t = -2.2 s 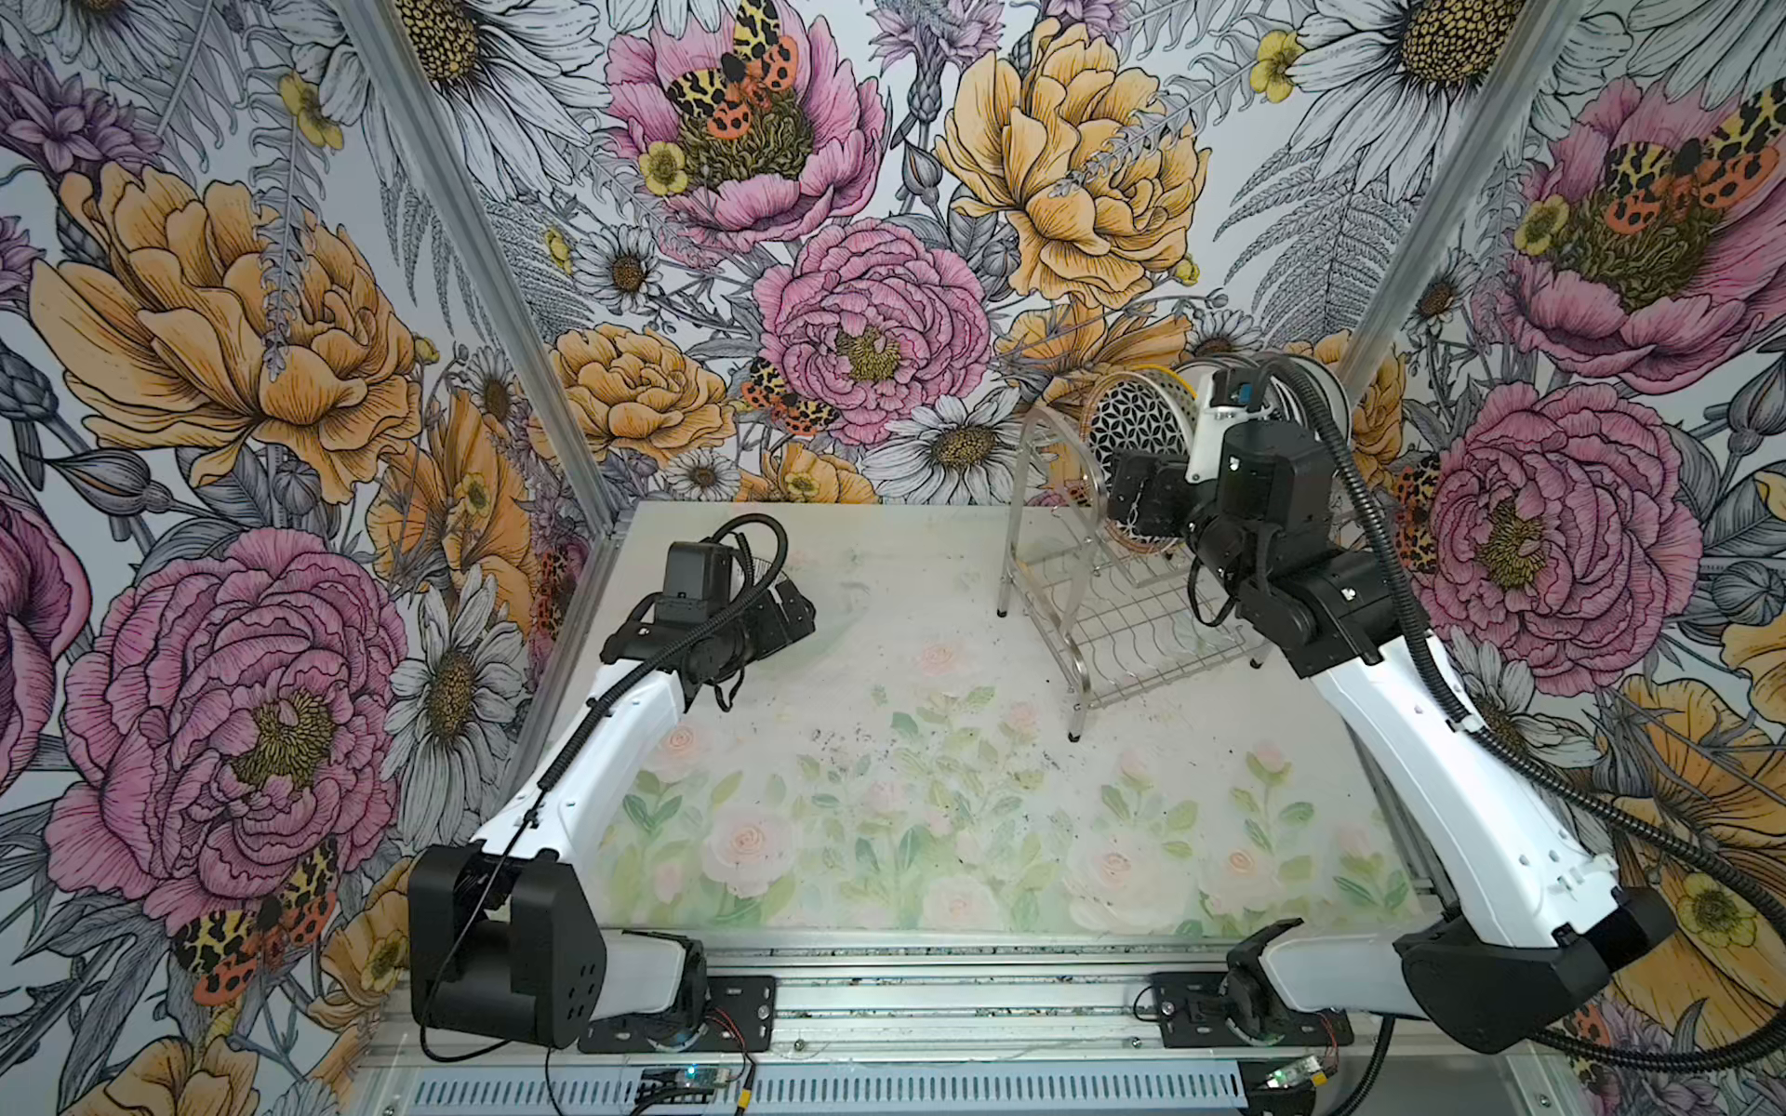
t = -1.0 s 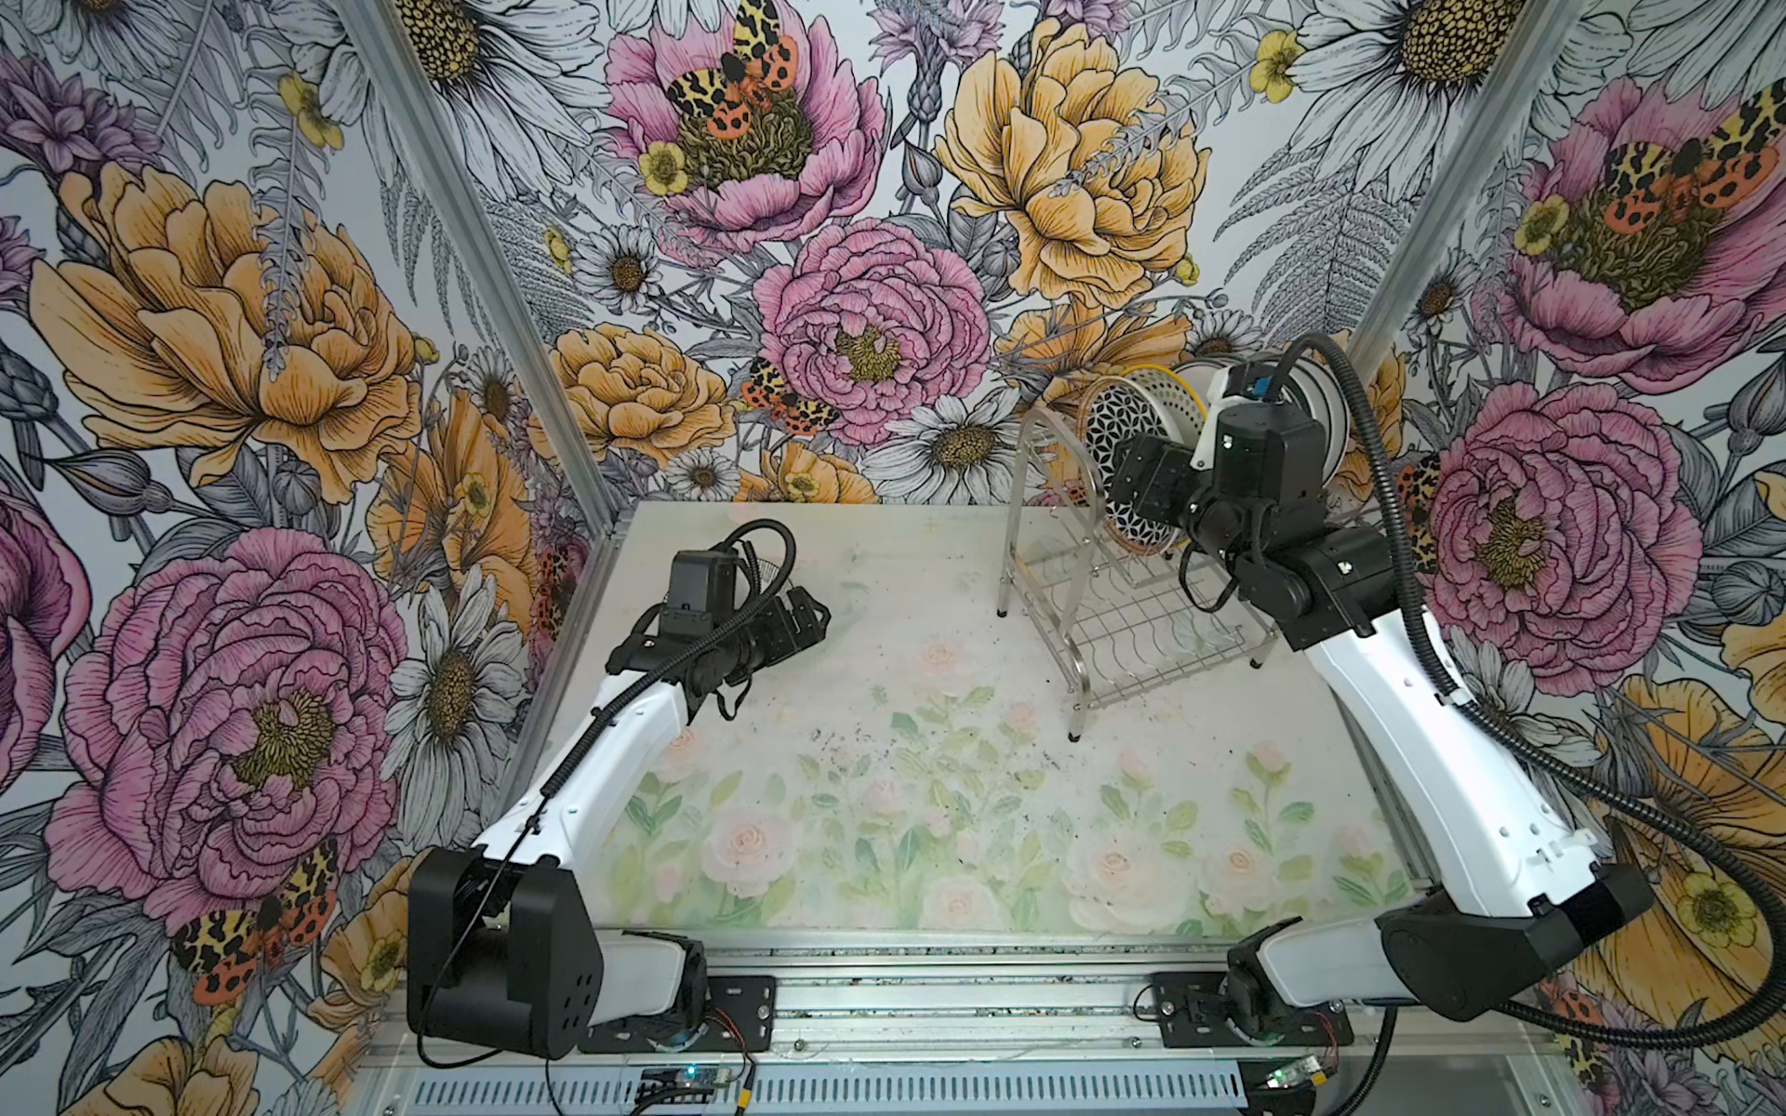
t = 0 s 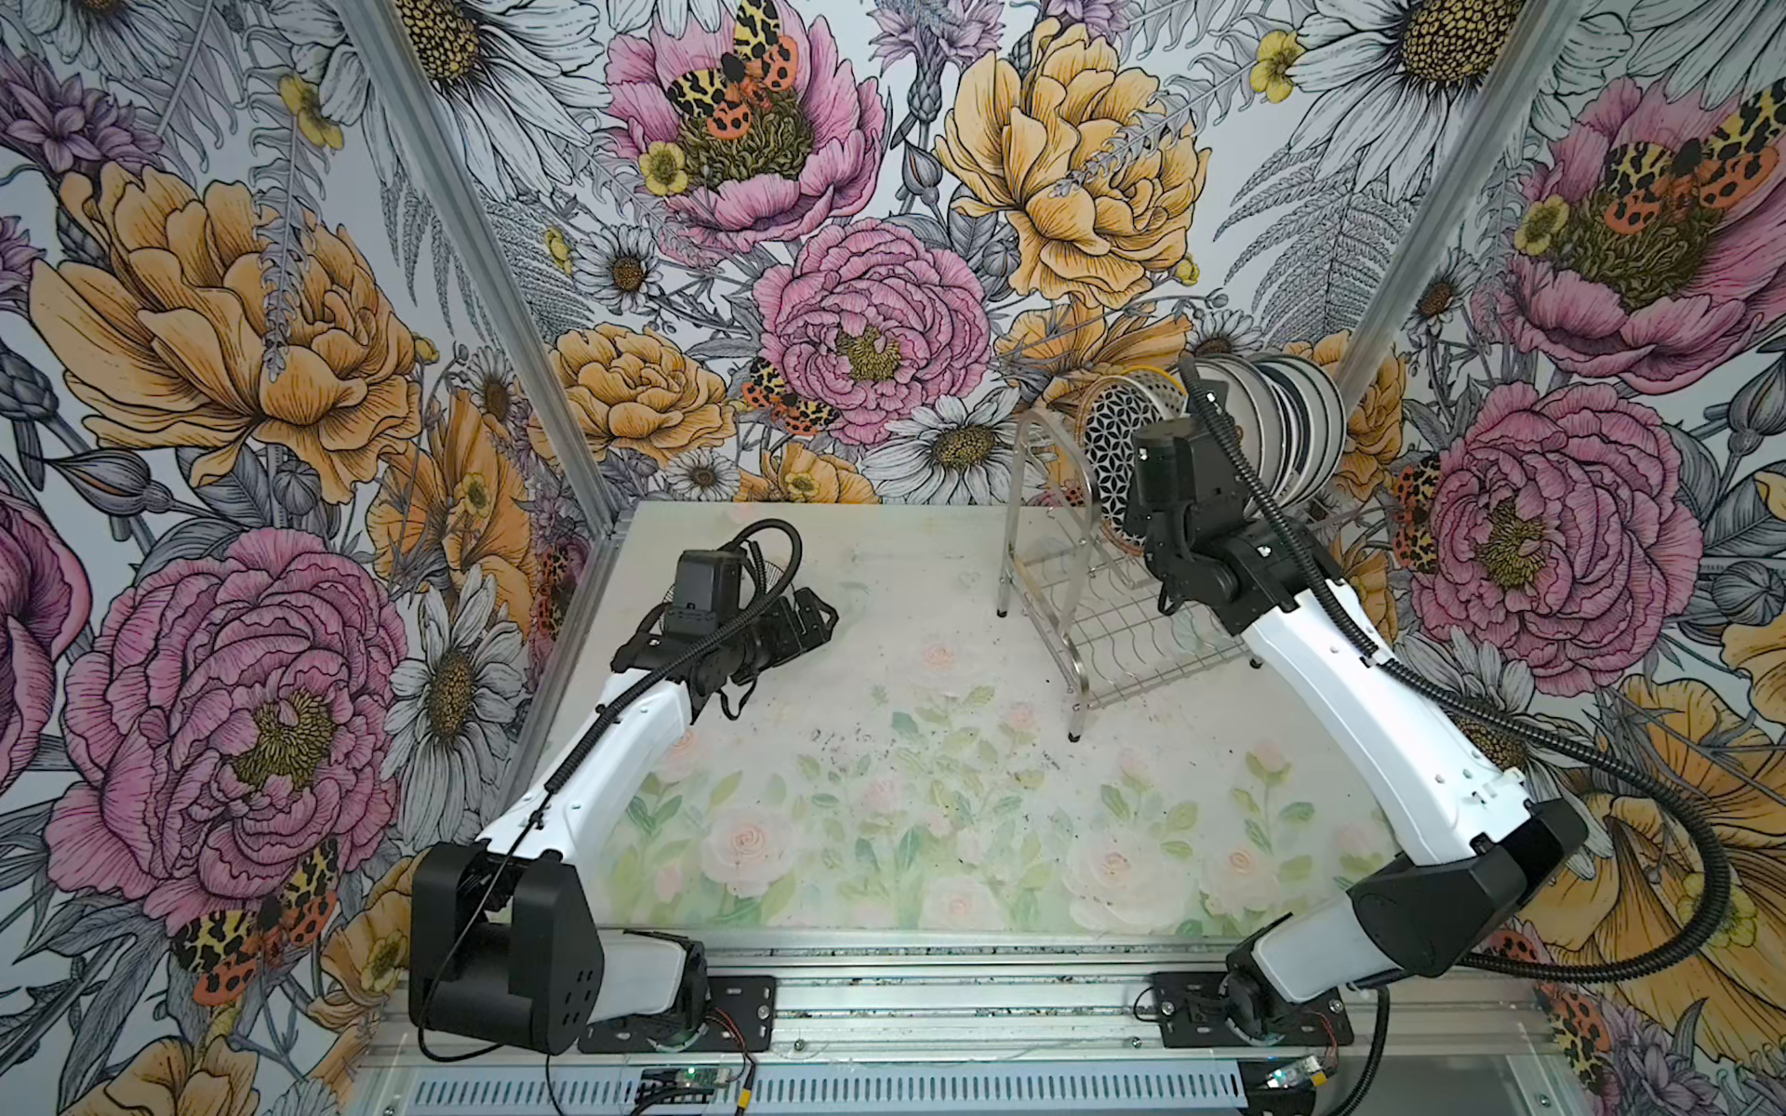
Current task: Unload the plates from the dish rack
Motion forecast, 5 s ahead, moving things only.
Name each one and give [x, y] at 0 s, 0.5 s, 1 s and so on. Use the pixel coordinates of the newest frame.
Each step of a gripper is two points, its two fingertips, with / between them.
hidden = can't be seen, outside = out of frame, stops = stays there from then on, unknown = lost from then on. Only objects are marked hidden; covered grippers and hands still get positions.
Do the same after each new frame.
black-and-white patterned plate with orange rim: [1133, 460] [1127, 458] [1127, 458] [1127, 432] [1150, 356] [1099, 331] [977, 446] [938, 566] [938, 591] [943, 603] [943, 631]
robot's left gripper: [780, 646]/[836, 616] [787, 650]/[842, 621] [797, 651]/[853, 624] [805, 645]/[861, 619] [813, 634]/[869, 609] [813, 628]/[869, 602] [777, 633]/[833, 604] [780, 646]/[834, 618] [812, 656]/[856, 632] [834, 655]/[877, 636] [858, 655]/[889, 641]
robot's right gripper: [1175, 474]/[1193, 476] [1176, 478]/[1186, 479] [1178, 473]/[1188, 473] [1185, 452]/[1195, 452] [1209, 390]/[1220, 390] [1183, 337]/[1193, 338] [1034, 465]/[1040, 466] [990, 578]/[997, 579] [987, 607]/[993, 609] [995, 620]/[1001, 622] [995, 644]/[1000, 646]

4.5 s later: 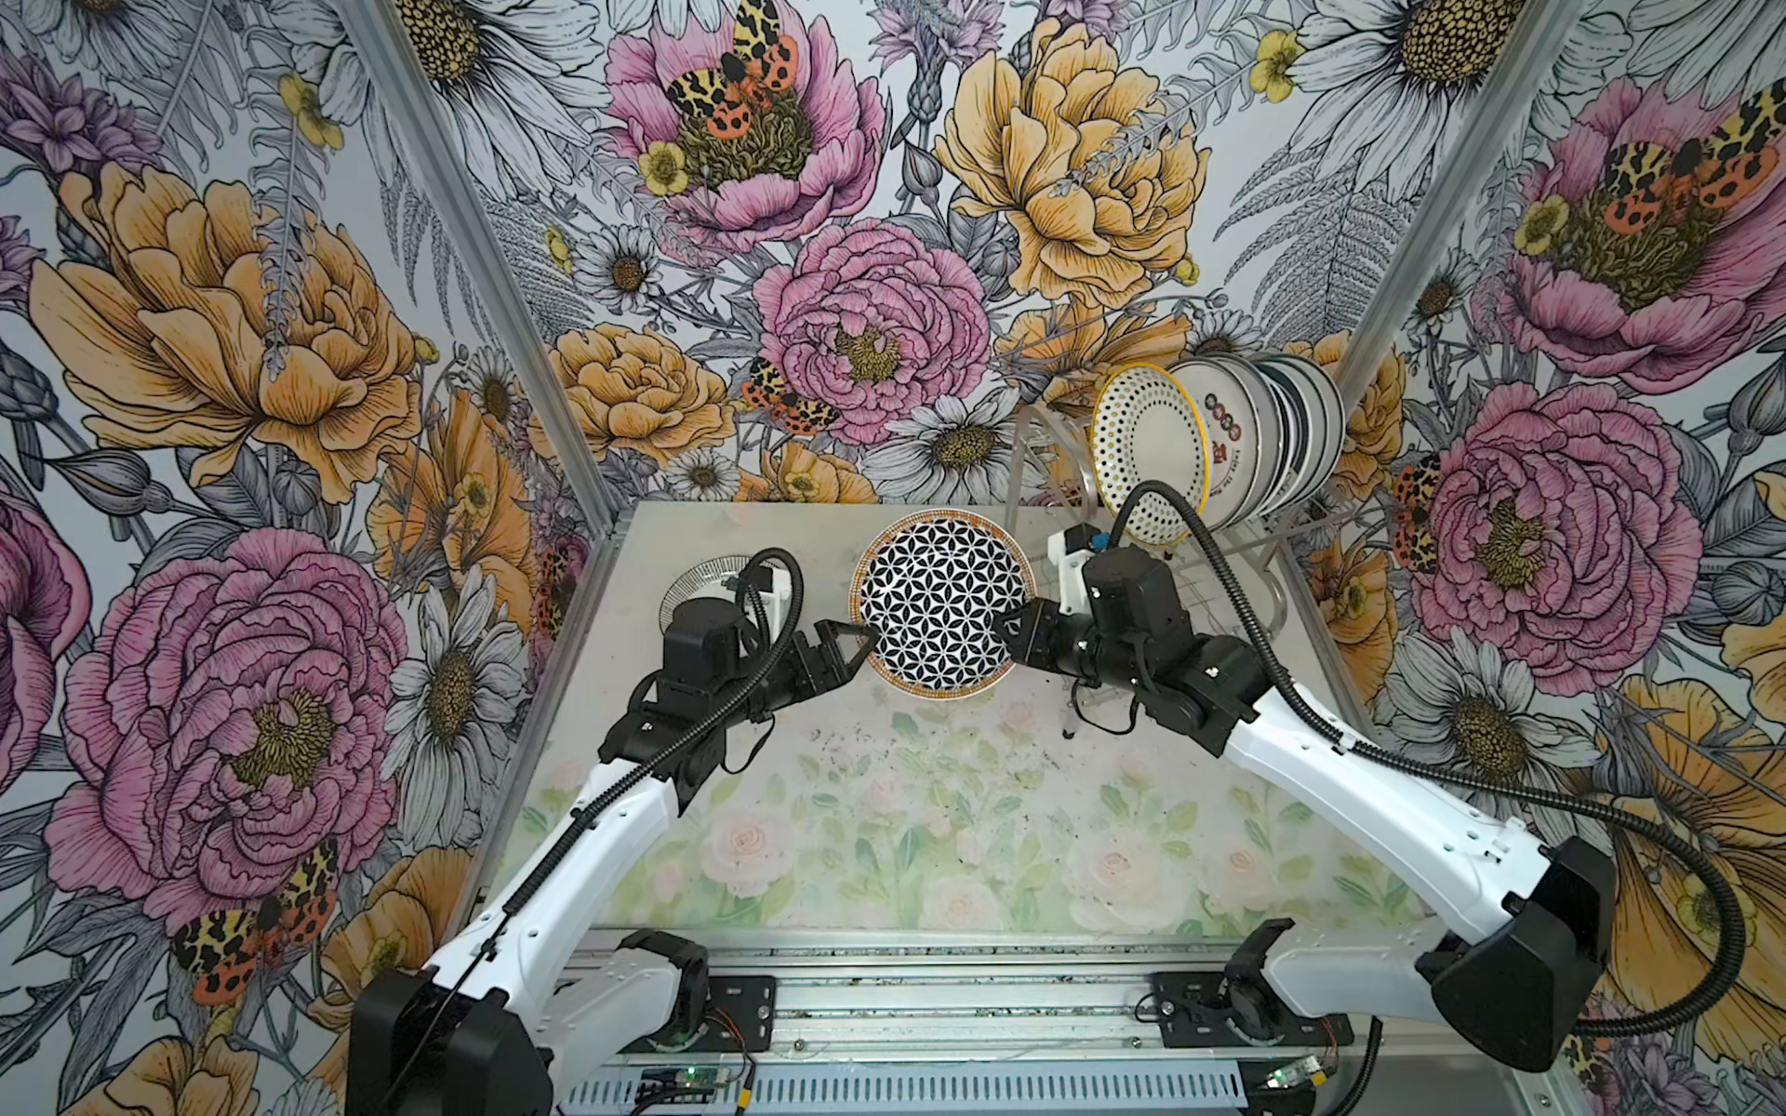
black-and-white patterned plate with orange rim: [943, 603] [943, 631] [945, 634] [950, 636] [903, 631] [843, 626] [790, 628] [755, 615] [732, 600] stops
robot's left gripper: [834, 655]/[877, 636] [858, 655]/[889, 641] [885, 658]/[897, 654] [896, 660]/[900, 658] [882, 670]/[885, 668] [782, 666]/[785, 662] [740, 662]/[744, 658] [711, 650]/[715, 646] [689, 631]/[692, 627] stops
robot's right gripper: [995, 620]/[1001, 622] [995, 644]/[1000, 646] [996, 647]/[1001, 648] [997, 652]/[1007, 655] [990, 641]/[1021, 652] [1011, 661]/[1049, 668] [1033, 712]/[1084, 716] [1055, 711]/[1110, 719] stops

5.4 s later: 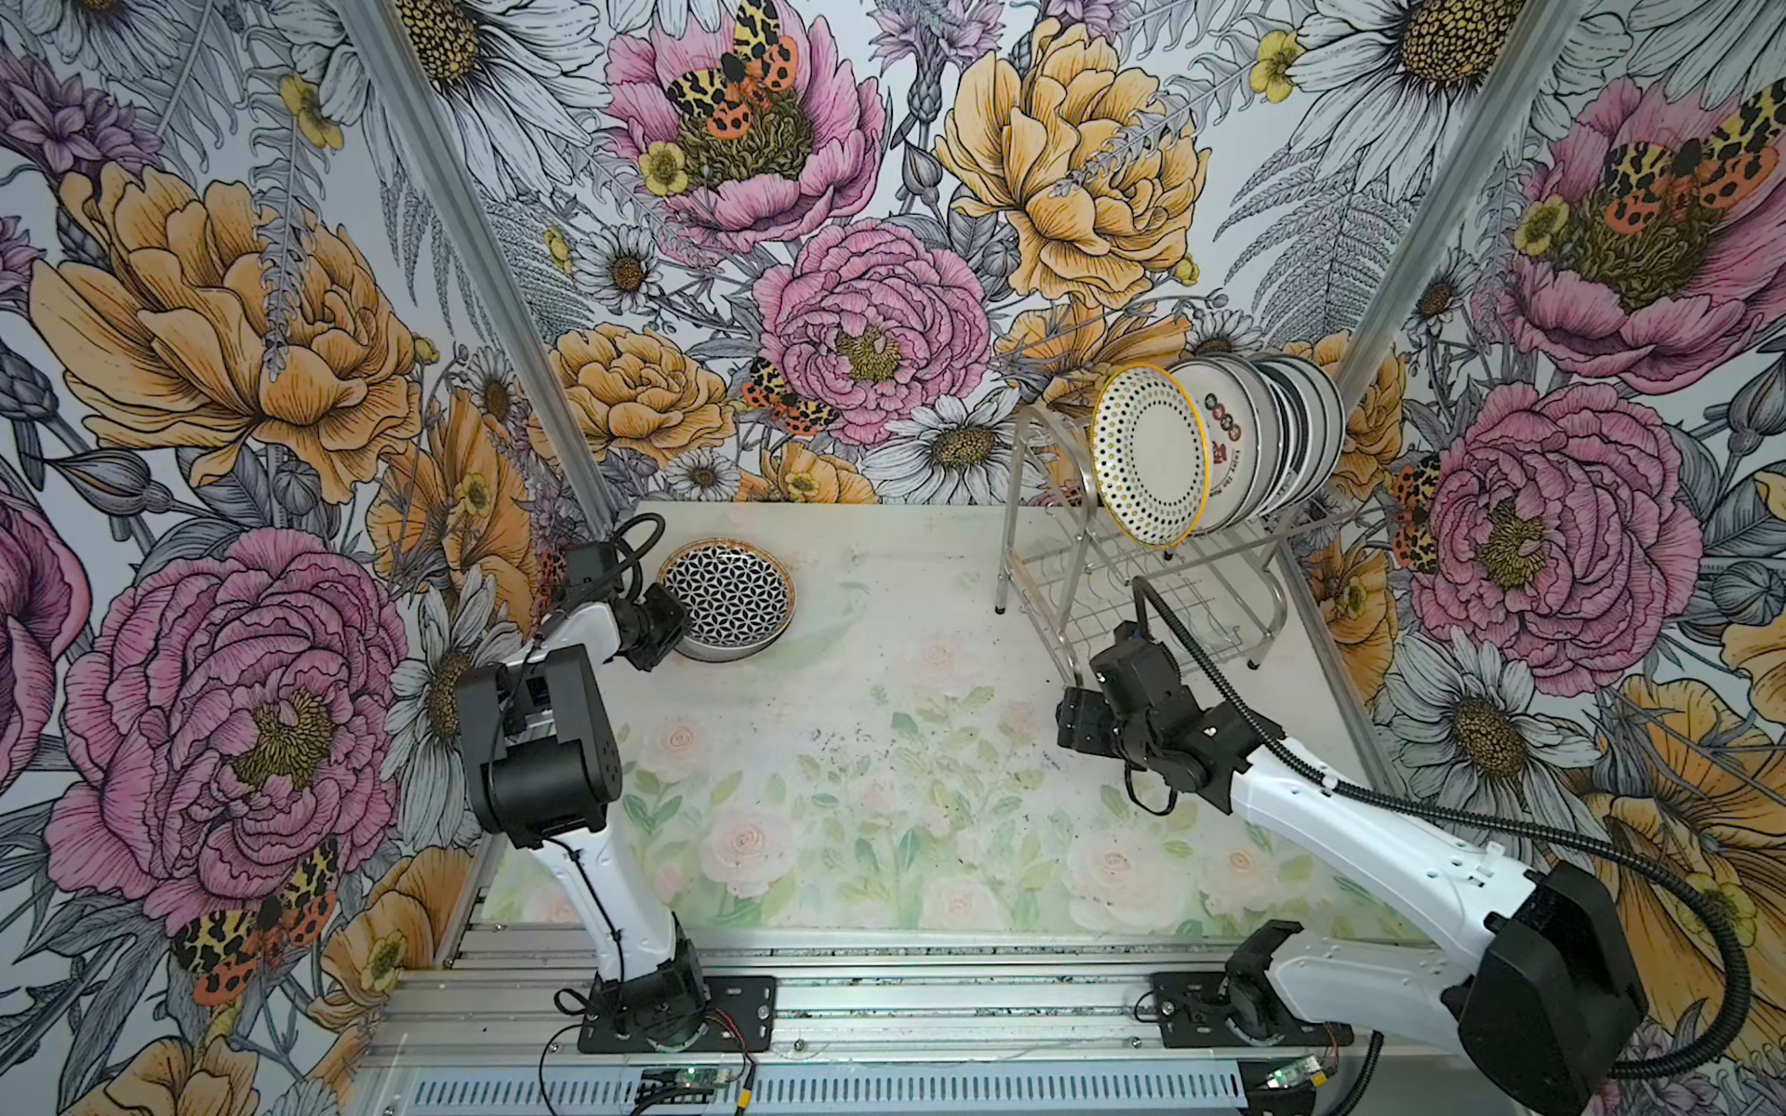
robot's left gripper: [689, 627]/[692, 622] [689, 634]/[693, 628] [684, 641]/[699, 621] [672, 645]/[692, 622] [675, 653]/[701, 626] [650, 646]/[693, 605] [637, 663]/[689, 612] [693, 680]/[748, 635] [711, 681]/[768, 638] stops
robot's right gripper: [1060, 711]/[1115, 720] [1060, 711]/[1114, 721] [1058, 712]/[1113, 723] [1058, 712]/[1113, 722] [1064, 706]/[1120, 718] [1089, 648]/[1161, 663] [1143, 490]/[1228, 500] [1126, 435]/[1217, 443] [1162, 429]/[1255, 441] [1154, 440]/[1230, 448] [1169, 447]/[1225, 450]

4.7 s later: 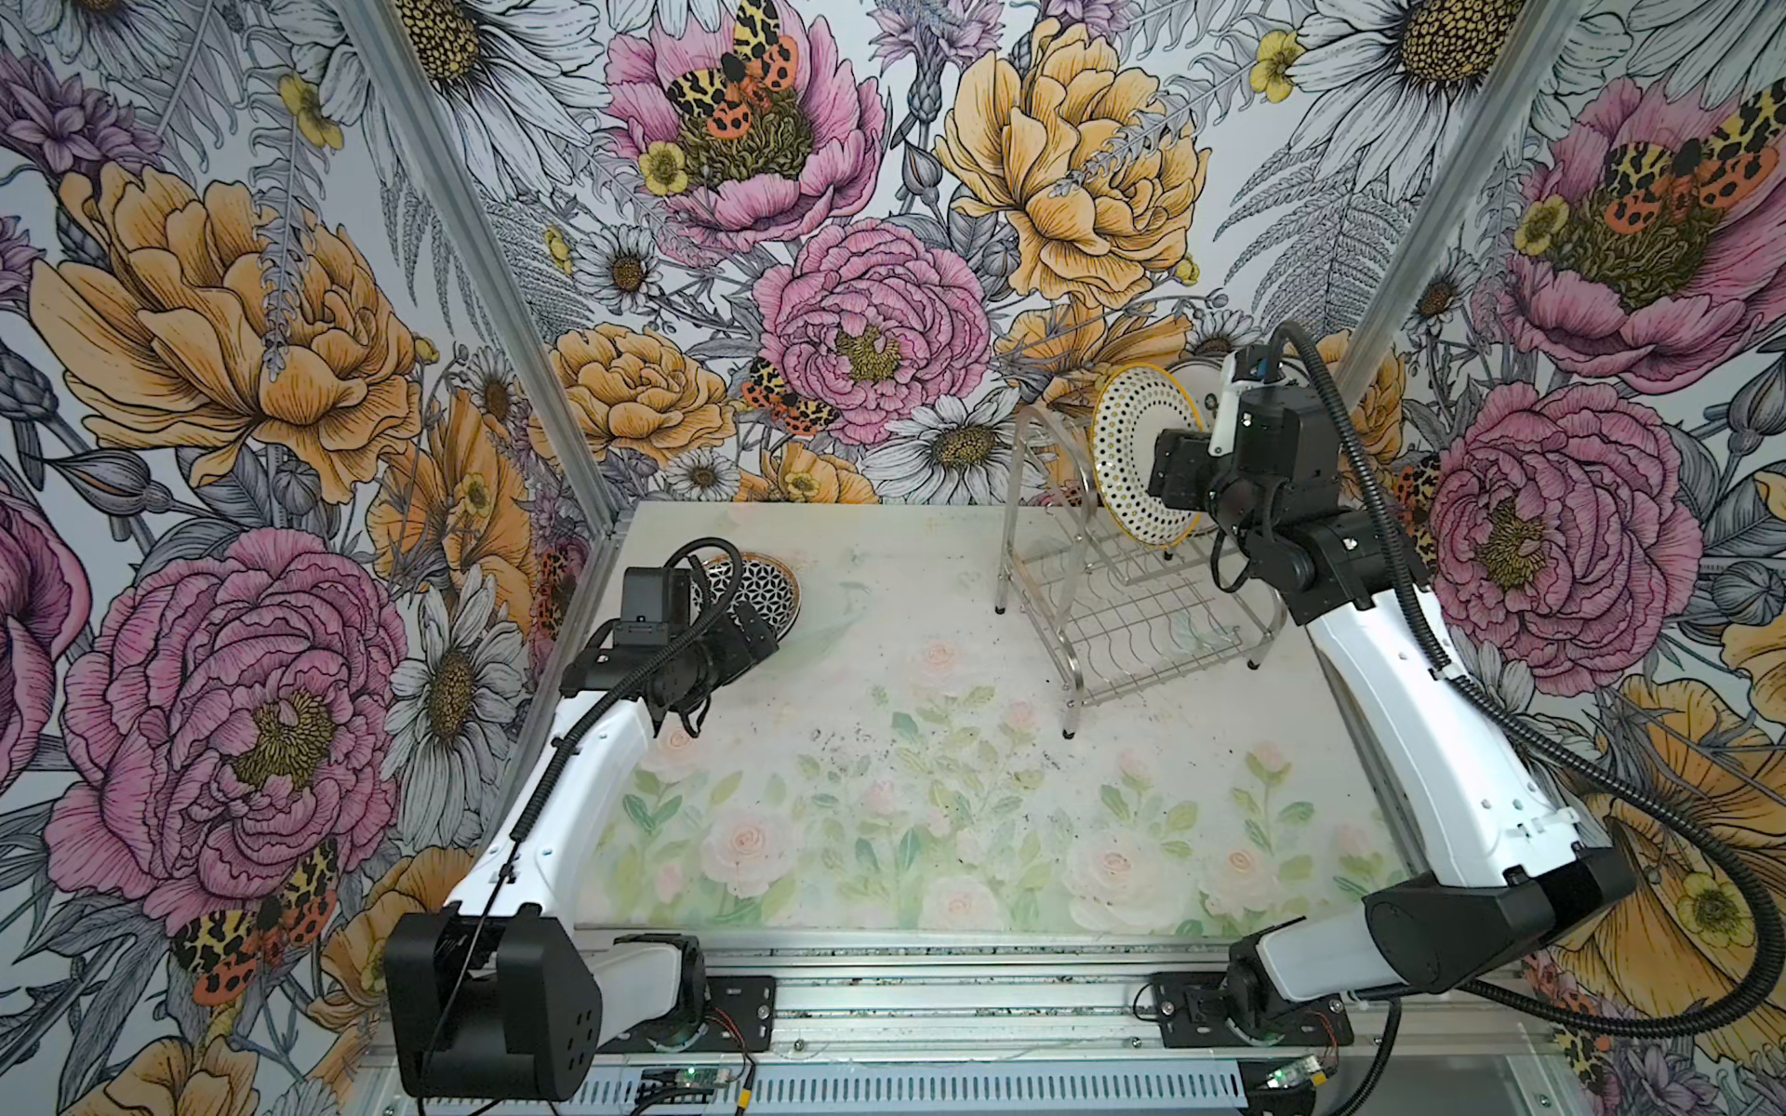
white dotted plate with yellow rim: [1150, 455] [1150, 455] [1150, 455] [1147, 452] [1147, 452] [1148, 452] [1156, 445] [1172, 398] [1210, 374] [1254, 451] [1196, 597]
robot's right gripper: [1164, 440]/[1233, 447] [1168, 452]/[1220, 456] [1173, 472]/[1207, 474] [1183, 473]/[1202, 474] [1183, 473]/[1201, 473] [1184, 472]/[1202, 473] [1195, 467]/[1213, 467] [1207, 422]/[1225, 424] [1225, 388]/[1243, 391] [1286, 481]/[1302, 484] [1226, 641]/[1238, 644]

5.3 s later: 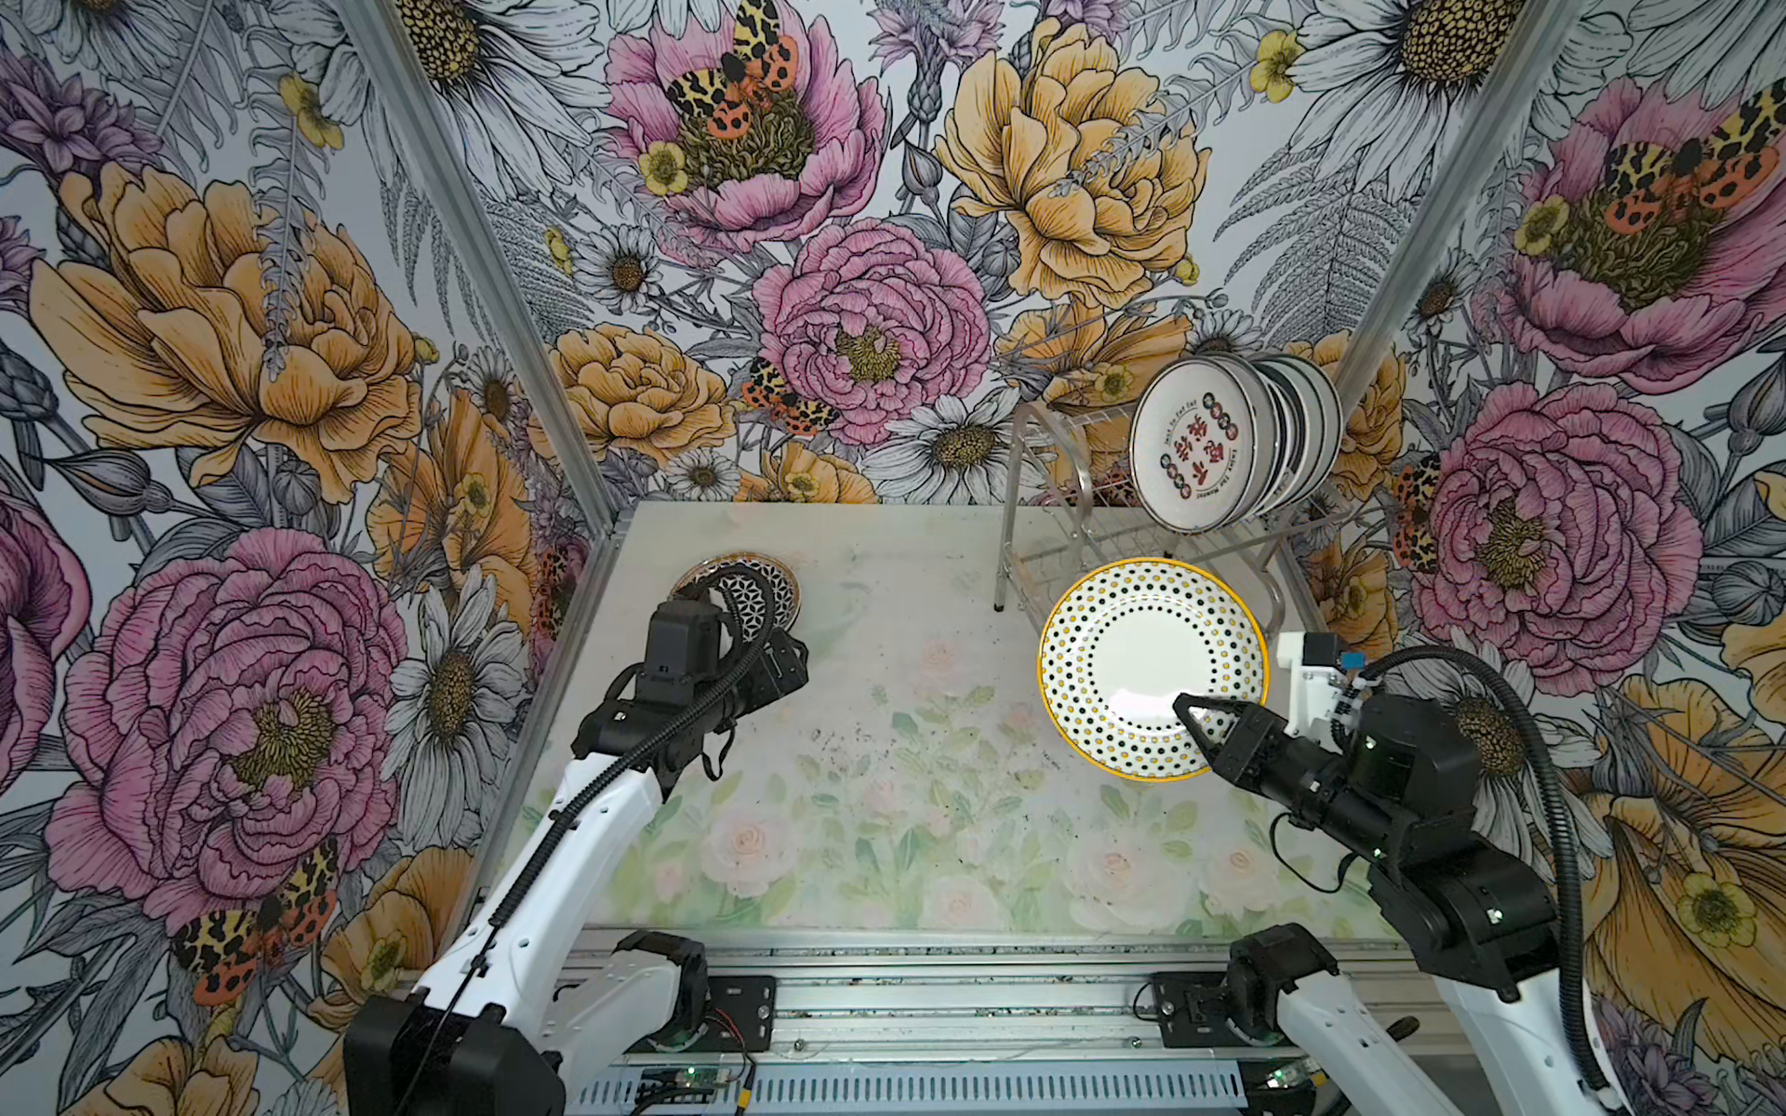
white dotted plate with yellow rim: [1153, 667] [1105, 737] [1036, 727] [978, 711] [942, 687] [935, 681] [935, 681] [923, 682] [873, 667] [785, 631] [740, 609]
robot's left gripper: [742, 682]/[804, 649] [773, 690]/[830, 662] [825, 683]/[876, 662] [847, 696]/[893, 679] [865, 700]/[897, 689] [876, 698]/[888, 694] [876, 696]/[880, 694] [871, 696]/[875, 694] [814, 687]/[817, 685] [734, 666]/[737, 663] [685, 642]/[688, 638]
robot's right gripper: [1178, 699]/[1188, 703] [1130, 764]/[1139, 772] [1060, 756]/[1070, 761] [1001, 734]/[1010, 740] [965, 712]/[973, 718] [959, 706]/[965, 713] [959, 704]/[965, 711] [945, 698]/[966, 715] [943, 684]/[968, 702] [951, 711]/[986, 722] [952, 733]/[994, 735]

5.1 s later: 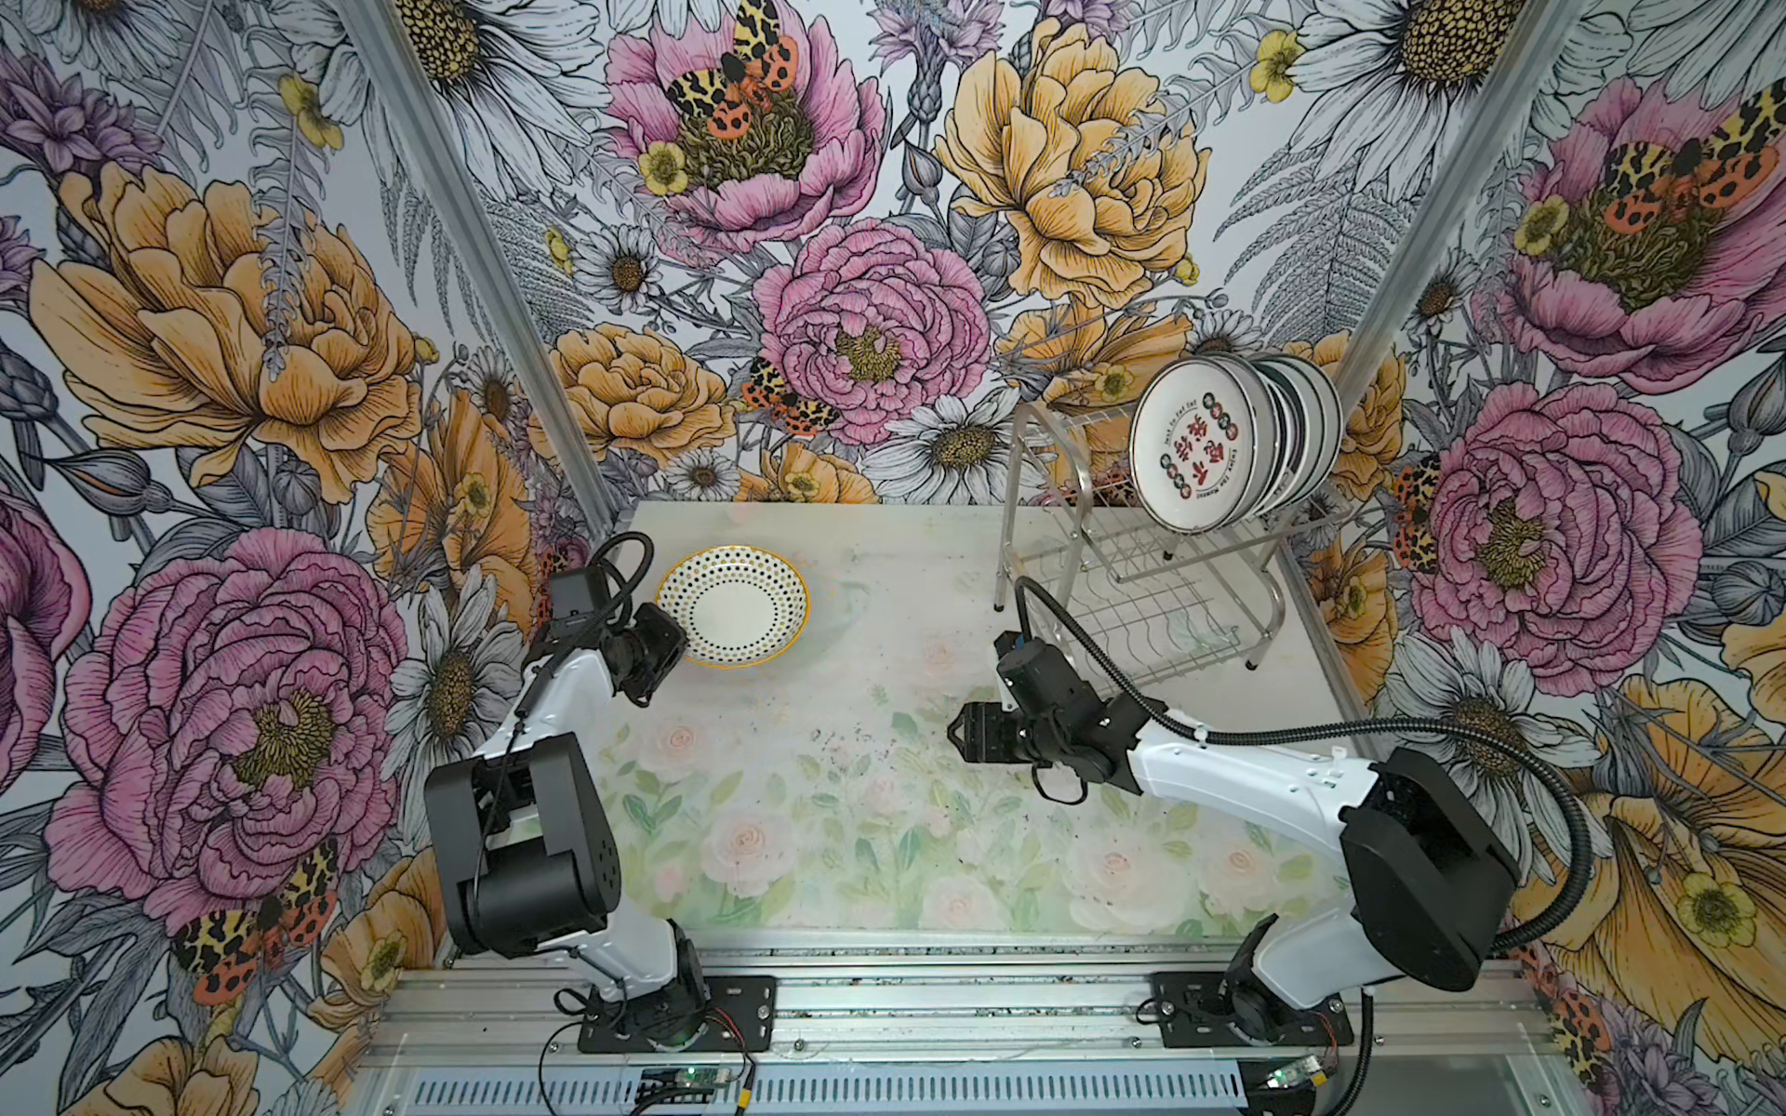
robot's left gripper: [683, 643]/[686, 639] [680, 634]/[683, 630] [681, 638]/[684, 634] [682, 638]/[684, 634] [678, 638]/[692, 616] [670, 650]/[698, 616] [651, 660]/[696, 609] [650, 689]/[699, 635] [709, 681]/[770, 639] [728, 677]/[793, 640] [732, 663]/[797, 627]
robot's right gripper: [951, 732]/[993, 732] [946, 730]/[988, 730] [945, 729]/[987, 728] [945, 726]/[987, 725] [947, 720]/[989, 718] [950, 714]/[992, 712] [952, 700]/[995, 696] [972, 669]/[1030, 658] [1067, 551]/[1128, 548] [1152, 433]/[1240, 449] [1190, 425]/[1278, 446]

